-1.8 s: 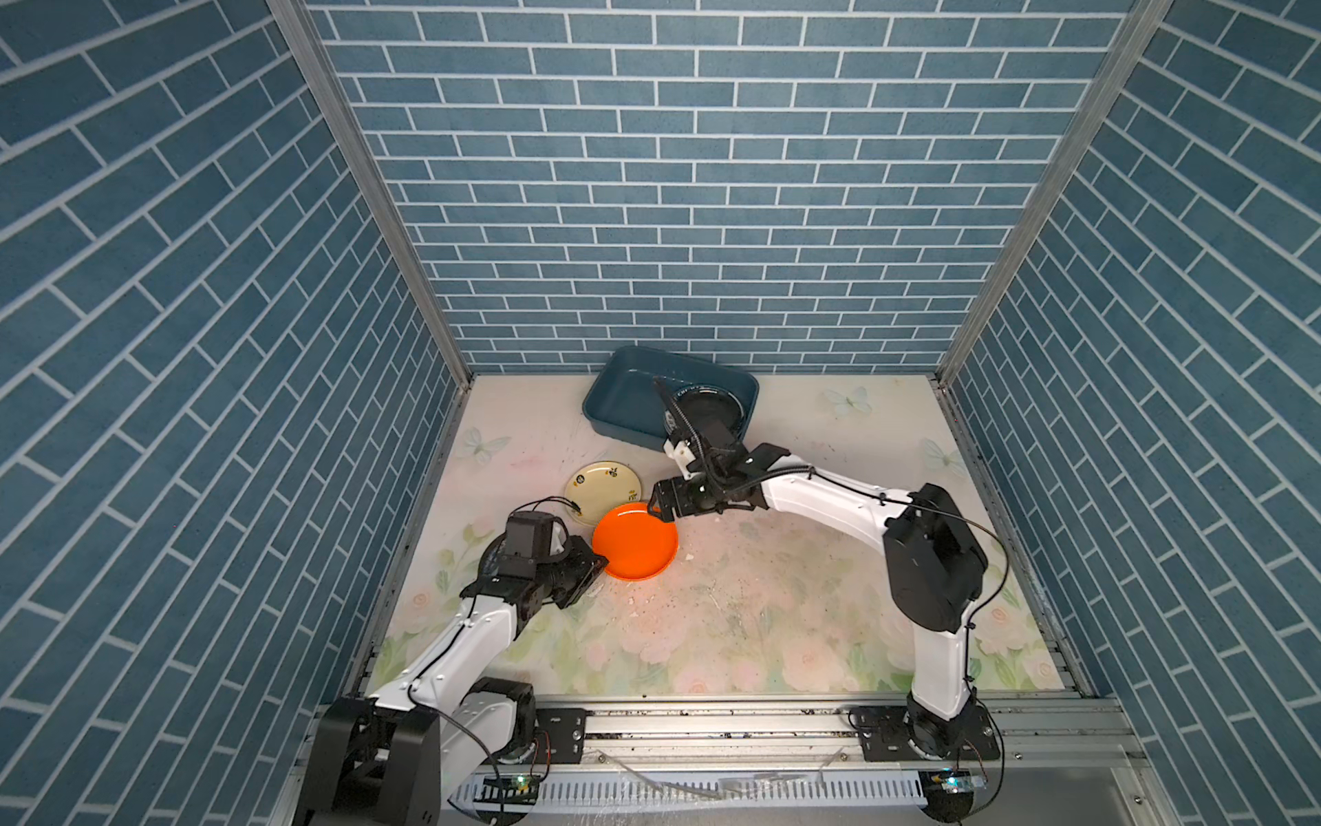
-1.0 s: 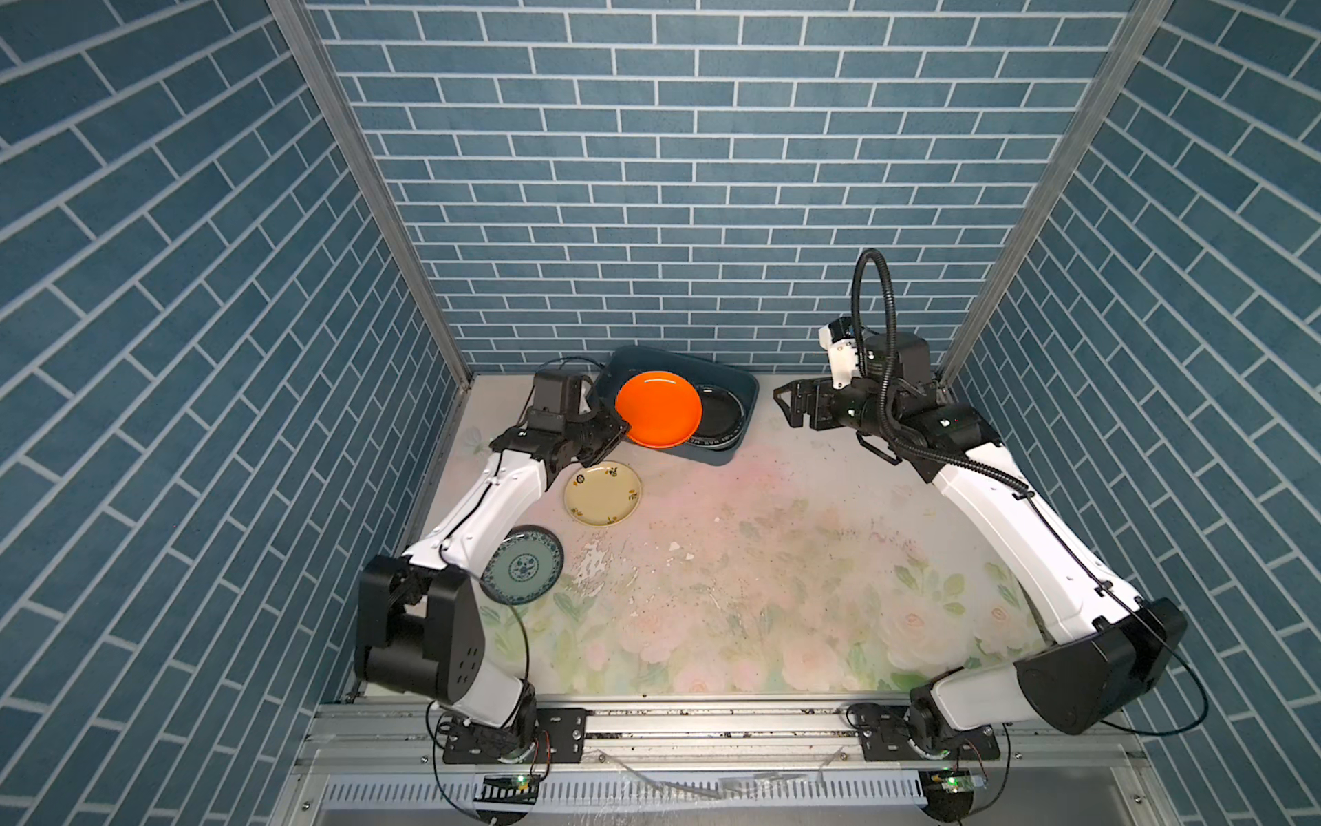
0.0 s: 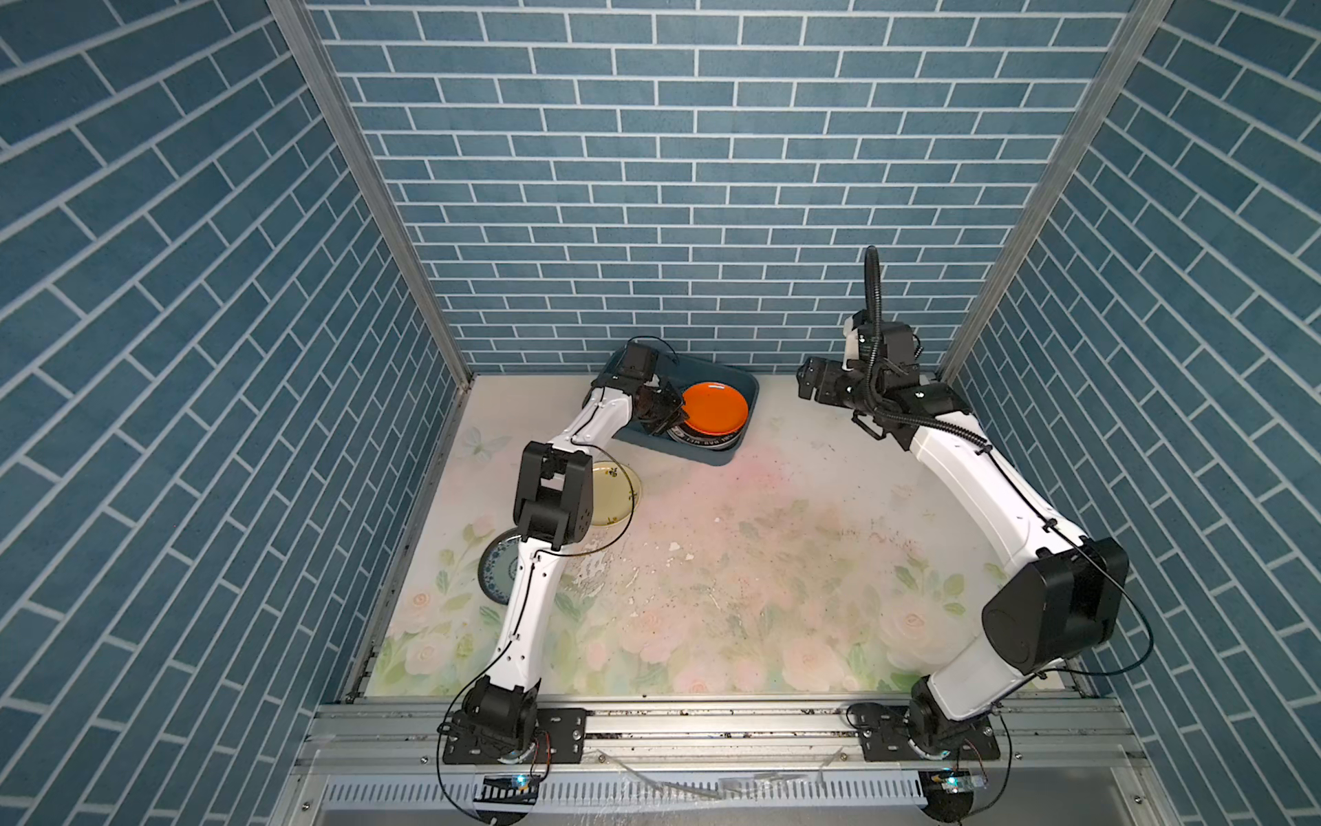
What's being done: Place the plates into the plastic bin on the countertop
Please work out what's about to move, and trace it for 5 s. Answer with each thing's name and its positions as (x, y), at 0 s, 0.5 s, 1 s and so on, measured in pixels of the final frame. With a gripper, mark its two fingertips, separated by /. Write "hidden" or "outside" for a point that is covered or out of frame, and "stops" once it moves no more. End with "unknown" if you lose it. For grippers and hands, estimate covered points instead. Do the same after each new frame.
cream plate: (603, 491) (603, 491) (603, 491) (603, 491) (603, 491) (603, 491) (603, 491) (603, 491) (606, 488) (611, 485) (605, 409)
left gripper: (687, 407)/(685, 415) (687, 403)/(685, 411) (681, 395)/(675, 411) (657, 390)/(649, 408) (626, 432)/(616, 450) (610, 470)/(599, 492) (602, 486)/(590, 513) (594, 502)/(580, 535) (593, 505)/(587, 517) (588, 504)/(584, 512) (580, 430)/(576, 436)
right gripper: (801, 370)/(801, 396) (801, 372)/(801, 399) (801, 370)/(801, 397) (792, 375)/(795, 400) (760, 392)/(762, 415) (717, 405)/(718, 427) (674, 413)/(676, 433) (632, 421)/(634, 440) (618, 435)/(622, 456) (634, 440)/(638, 463) (706, 353)/(706, 376)

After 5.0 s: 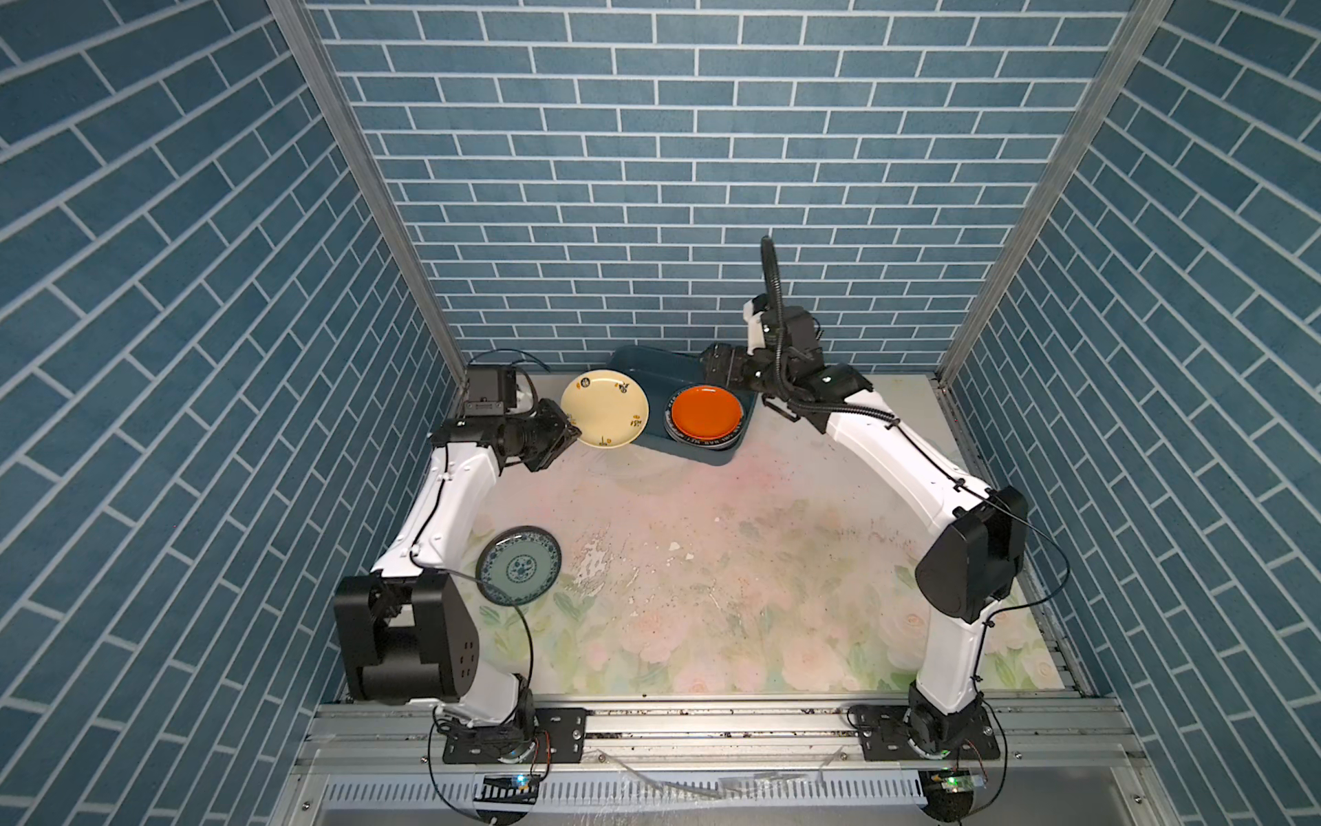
cream plate: (605, 409) (679, 388) (712, 384) (706, 403) stops
left gripper: (580, 430)/(576, 436) (654, 401)/(652, 407) (689, 394)/(687, 403) (683, 407)/(681, 415) (690, 400)/(680, 418) (657, 391)/(647, 410) (567, 447)/(554, 469) (519, 532)/(508, 567) (518, 572)/(512, 616) (517, 577)/(515, 618) (514, 575)/(512, 594)
right gripper: (706, 353)/(706, 376) (749, 341)/(749, 366) (774, 347)/(774, 372) (780, 345)/(780, 370) (785, 342)/(784, 366) (773, 335)/(775, 359) (689, 354)/(692, 375) (626, 398)/(628, 417) (612, 411)/(614, 430) stops

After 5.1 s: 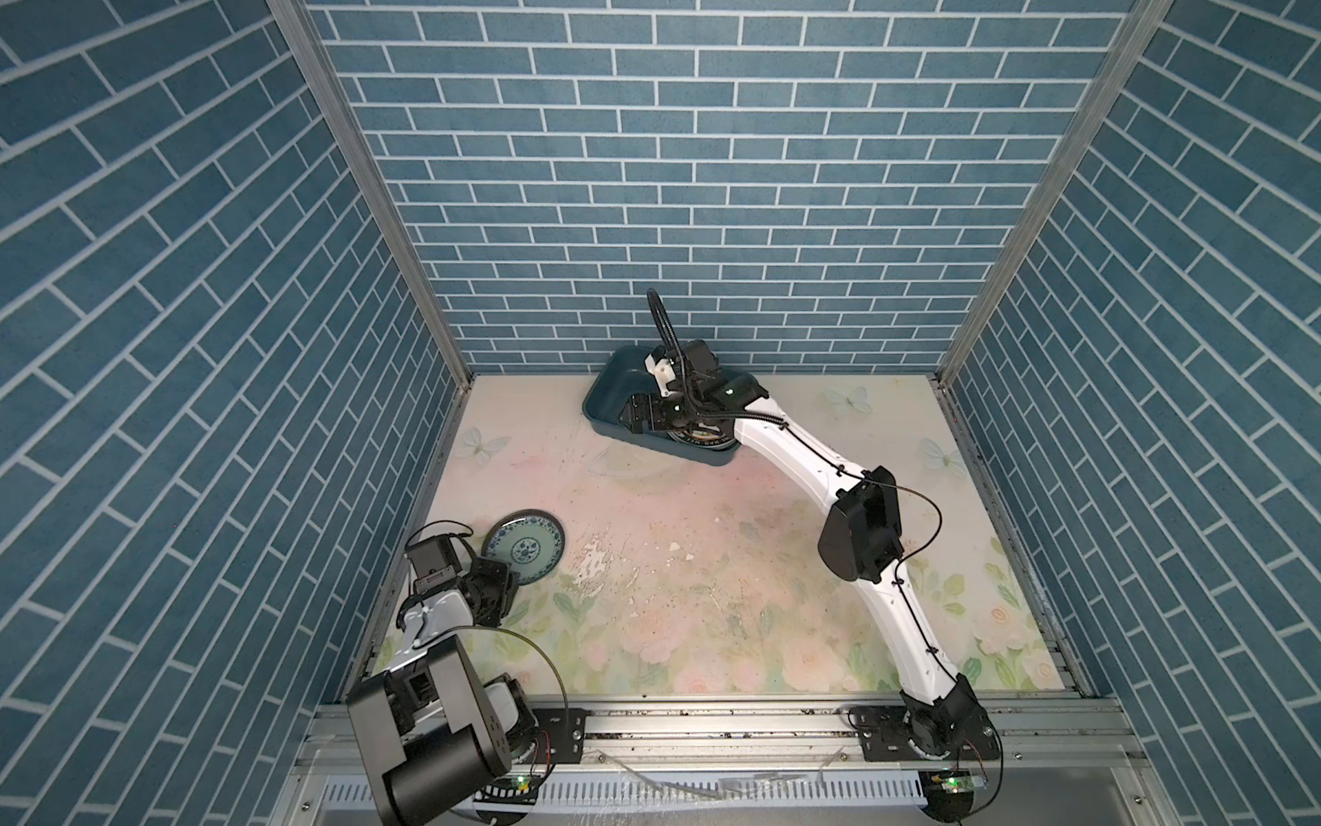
blue-green patterned plate: (522, 547) (521, 527) (495, 467) (588, 390) (679, 368) (708, 392) (706, 405) stops
left gripper: (514, 574)/(512, 589) (505, 555)/(505, 567) (481, 500)/(479, 510) (566, 415)/(561, 423) (654, 380)/(652, 388) (683, 396)/(681, 405) (681, 407)/(679, 415) (696, 403)/(681, 421) (687, 382)/(673, 407) (586, 379)/(596, 410) (547, 465)/(557, 497)
right gripper: (623, 409)/(625, 430) (631, 401)/(633, 421) (650, 380)/(652, 401) (722, 330)/(727, 355) (757, 332)/(757, 357) (778, 330)/(778, 355) (784, 318)/(784, 343) (782, 322)/(782, 347) (790, 328)/(788, 353) (813, 346)/(807, 372) (862, 400)/(854, 429)

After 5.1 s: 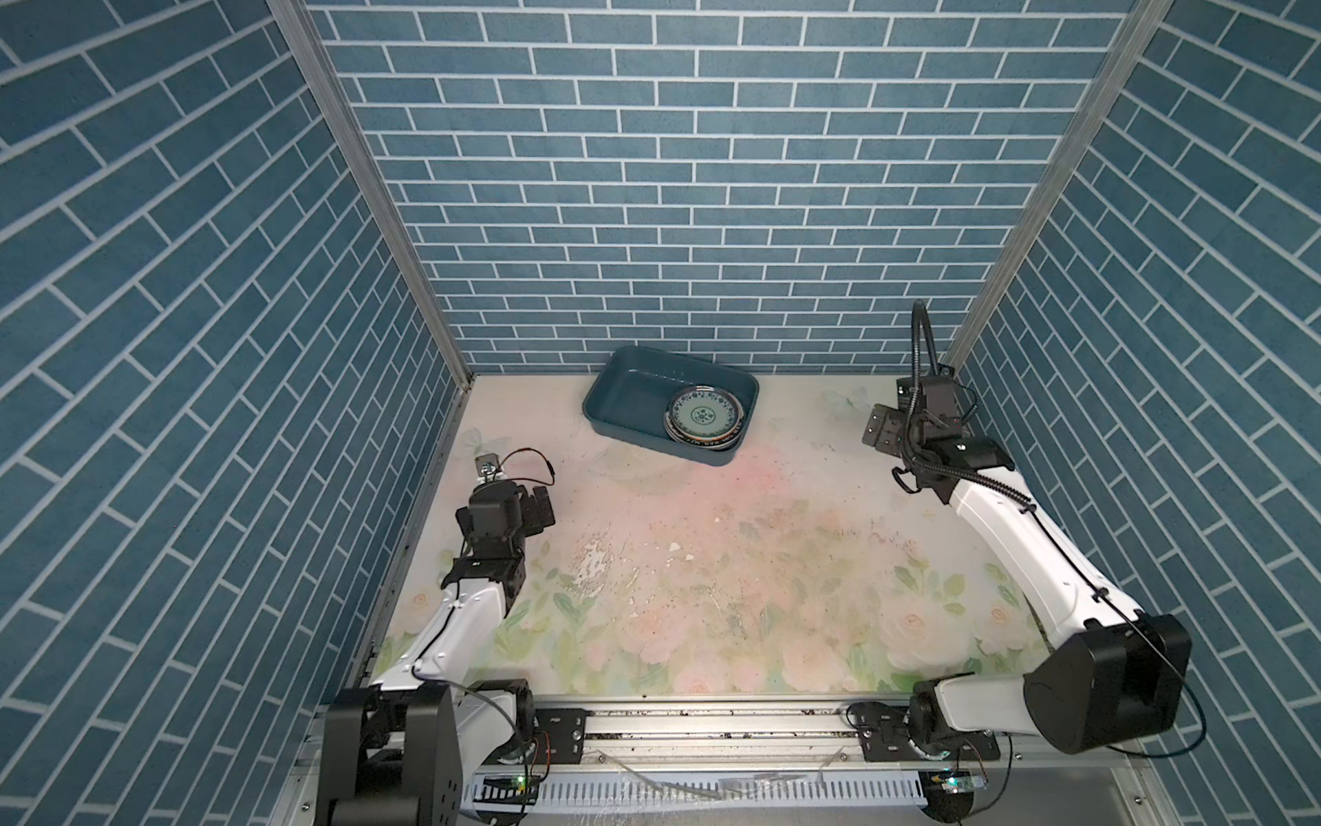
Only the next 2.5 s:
right gripper: (873, 413)/(865, 442) (894, 473)/(890, 502) (898, 502)/(983, 520) (888, 490)/(971, 512) stops

